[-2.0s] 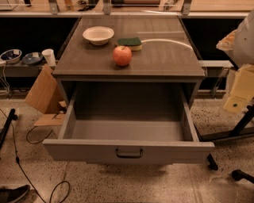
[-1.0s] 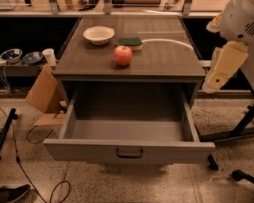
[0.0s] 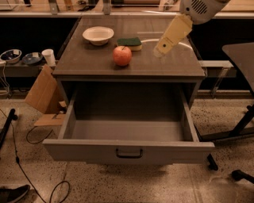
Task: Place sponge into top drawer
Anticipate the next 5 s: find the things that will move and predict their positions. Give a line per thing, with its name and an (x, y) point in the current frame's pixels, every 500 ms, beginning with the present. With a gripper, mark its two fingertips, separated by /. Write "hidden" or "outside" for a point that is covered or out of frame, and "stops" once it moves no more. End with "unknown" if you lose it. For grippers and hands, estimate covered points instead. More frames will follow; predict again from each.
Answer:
robot gripper with yellow fingers: (158, 56)/(156, 51) (147, 52)/(146, 47) (140, 52)/(139, 46) (134, 52)/(134, 47) (132, 50)/(132, 45) (131, 46)/(131, 41) (131, 43)/(131, 38) (131, 42)/(131, 38) (128, 42)/(128, 37) (126, 42)/(126, 37) (125, 43)/(125, 38)

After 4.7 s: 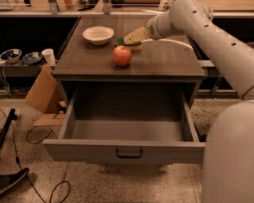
green and yellow sponge: (129, 44) (129, 44) (129, 44) (129, 44) (129, 44) (129, 44) (131, 43) (132, 41) (134, 38) (138, 32) (144, 29)
robot gripper with yellow fingers: (125, 42)/(125, 37) (125, 44)/(125, 39) (125, 46)/(125, 41) (124, 48)/(125, 43) (124, 49)/(125, 44) (125, 49)/(126, 43) (127, 48)/(128, 42) (130, 46)/(130, 40) (132, 43)/(133, 37) (137, 37)/(138, 31) (144, 34)/(144, 28)

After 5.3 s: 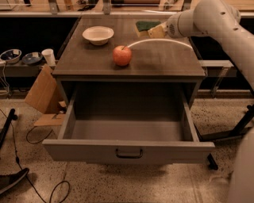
green and yellow sponge: (148, 29) (158, 36) (167, 46) (177, 59) (178, 63) (178, 72) (177, 82) (166, 91) (156, 99) (149, 100) (144, 100)
robot gripper with yellow fingers: (149, 34)/(149, 28) (159, 43)/(159, 35) (167, 52)/(168, 43) (178, 66)/(179, 55) (179, 69)/(179, 58) (180, 79)/(180, 66) (179, 89)/(179, 75) (169, 97)/(169, 84) (158, 104)/(159, 93) (151, 106)/(153, 96) (145, 105)/(147, 96)

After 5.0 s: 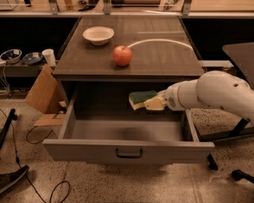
green and yellow sponge: (144, 100) (143, 97) (142, 96) (139, 94) (135, 92) (134, 92) (133, 93) (135, 92) (136, 92) (137, 92) (139, 92)
robot gripper with yellow fingers: (145, 105)/(147, 96) (142, 101)/(144, 95) (141, 100)/(142, 94) (137, 98)/(139, 92) (133, 95)/(135, 90) (132, 96)/(134, 90) (131, 96)/(133, 91) (133, 95)/(134, 90) (133, 95)/(135, 90) (134, 95)/(136, 90) (136, 95)/(137, 90)

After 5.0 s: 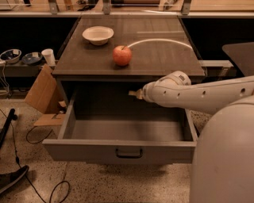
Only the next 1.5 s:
green and yellow sponge: (139, 92) (142, 102) (142, 105) (142, 105)
robot gripper with yellow fingers: (136, 95)/(137, 90) (128, 96)/(137, 90) (125, 98)/(136, 90) (130, 103)/(141, 96)

